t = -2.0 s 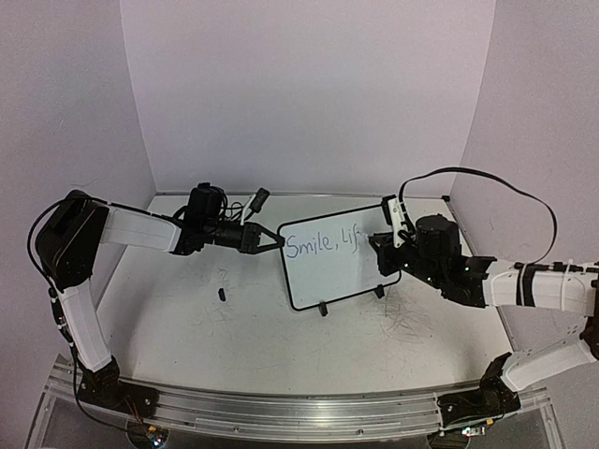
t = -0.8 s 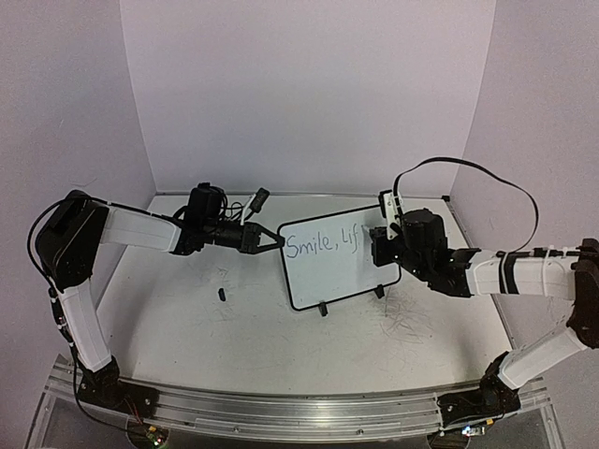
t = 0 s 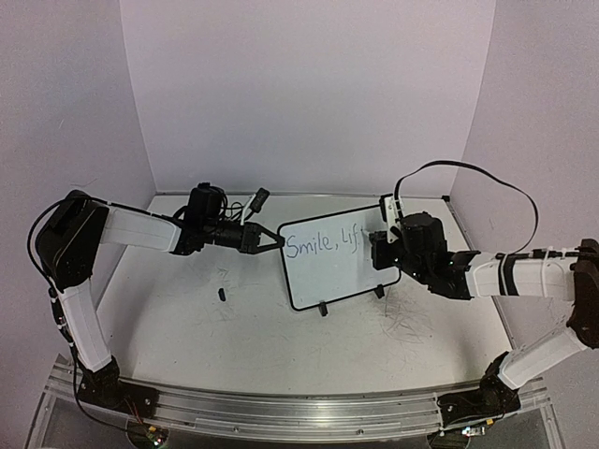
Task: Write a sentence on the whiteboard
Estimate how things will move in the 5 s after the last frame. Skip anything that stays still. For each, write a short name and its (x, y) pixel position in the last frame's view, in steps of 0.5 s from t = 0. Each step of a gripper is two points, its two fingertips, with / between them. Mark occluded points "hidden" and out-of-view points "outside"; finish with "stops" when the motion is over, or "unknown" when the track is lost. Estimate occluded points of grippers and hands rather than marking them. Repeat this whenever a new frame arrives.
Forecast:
whiteboard marker: (373, 236) (375, 239) (373, 236) (372, 236) (373, 236) (392, 229) (324, 271) (313, 278) stops
robot's right gripper: (372, 237)/(375, 236) (374, 241)/(376, 241) (373, 236)/(375, 236) (371, 238)/(373, 237) (370, 237)/(372, 237) (391, 227)/(393, 227) (327, 273)/(329, 271) (313, 280)/(314, 278) stops

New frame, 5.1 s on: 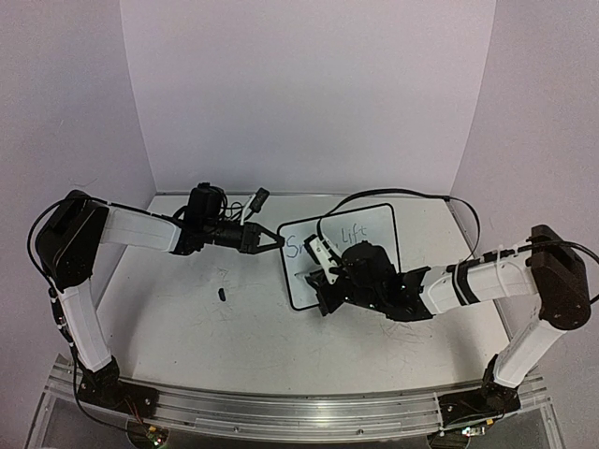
whiteboard marker: (309, 277) (310, 280) (313, 288) (314, 280) (314, 276) (314, 273) (315, 271) (316, 270) (317, 274) (319, 280) (320, 285)
robot's right gripper: (309, 279)/(311, 277) (310, 282)/(311, 280) (314, 289)/(316, 287) (315, 281)/(317, 280) (313, 277)/(315, 276) (311, 279)/(313, 278) (318, 270)/(320, 268) (317, 270)/(319, 269) (318, 276)/(320, 274) (319, 282)/(321, 280) (321, 287)/(323, 286)

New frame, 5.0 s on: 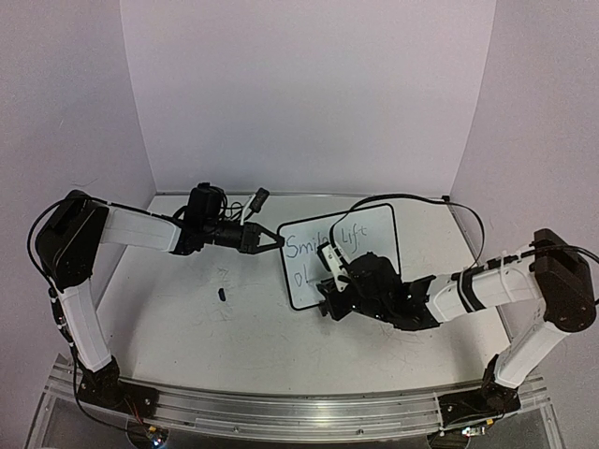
whiteboard marker: (320, 285) (319, 284) (314, 276) (318, 275) (322, 272) (324, 269) (323, 269) (324, 270) (319, 270) (316, 271) (317, 275)
robot's right gripper: (321, 286)/(323, 285) (326, 287)/(328, 285) (315, 278)/(317, 277) (315, 276)/(317, 275) (339, 260)/(341, 259) (324, 271)/(326, 269) (323, 272)/(325, 270) (325, 274)/(327, 272) (318, 271)/(320, 269) stops

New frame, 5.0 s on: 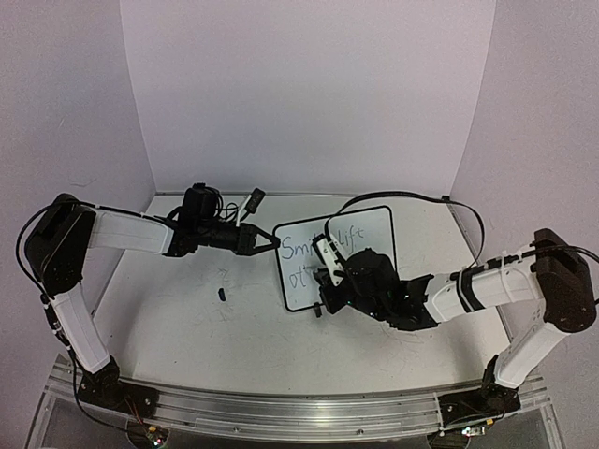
whiteboard marker: (316, 274) (320, 286) (320, 288) (320, 284) (321, 280) (321, 281) (322, 285) (324, 285) (325, 283) stops
robot's right gripper: (317, 275)/(319, 273) (320, 287)/(322, 286) (320, 290)/(322, 288) (319, 282)/(321, 281) (321, 279)/(323, 278) (322, 282)/(324, 280) (323, 288)/(325, 287) (326, 280)/(328, 279) stops

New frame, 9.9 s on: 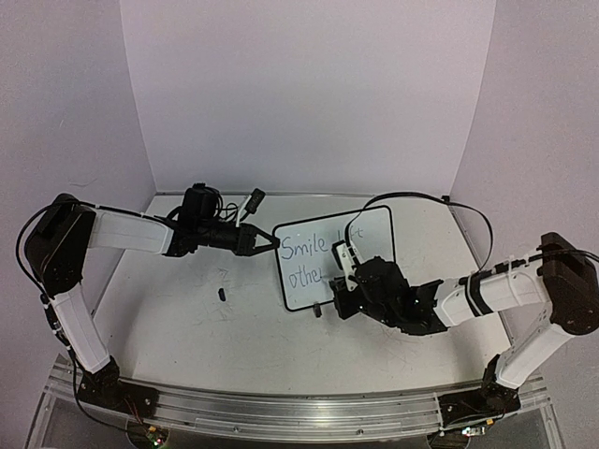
robot's right gripper: (333, 283)/(335, 282) (334, 288)/(336, 287) (332, 283)/(334, 282) (334, 279)/(336, 278) (341, 273)/(344, 273) (340, 274)/(342, 273) (335, 274)/(338, 274) (336, 276)/(338, 276) (340, 279)/(342, 279) (340, 281)/(342, 281) (339, 284)/(342, 283)

